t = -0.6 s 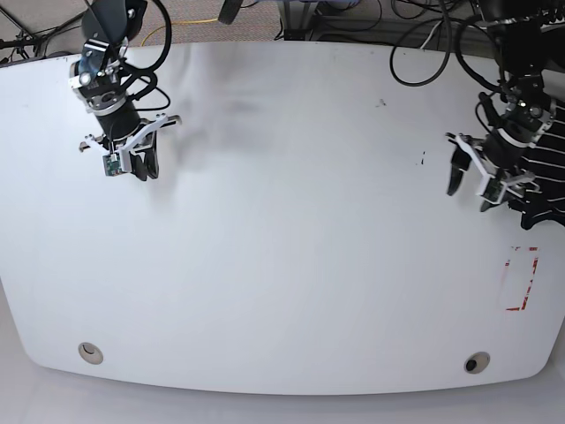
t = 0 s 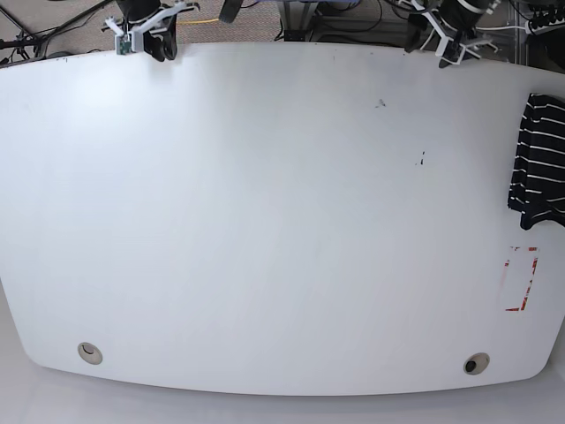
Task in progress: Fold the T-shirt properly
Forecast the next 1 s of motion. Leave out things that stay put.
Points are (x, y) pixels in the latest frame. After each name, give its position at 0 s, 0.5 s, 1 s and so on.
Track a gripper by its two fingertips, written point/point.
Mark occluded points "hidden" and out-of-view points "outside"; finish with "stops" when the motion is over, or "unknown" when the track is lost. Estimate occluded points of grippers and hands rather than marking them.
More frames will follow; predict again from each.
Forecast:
robot's left gripper: (437, 68)/(409, 54) (399, 4)/outside (392, 2)/outside
robot's right gripper: (169, 67)/(162, 69) outside outside

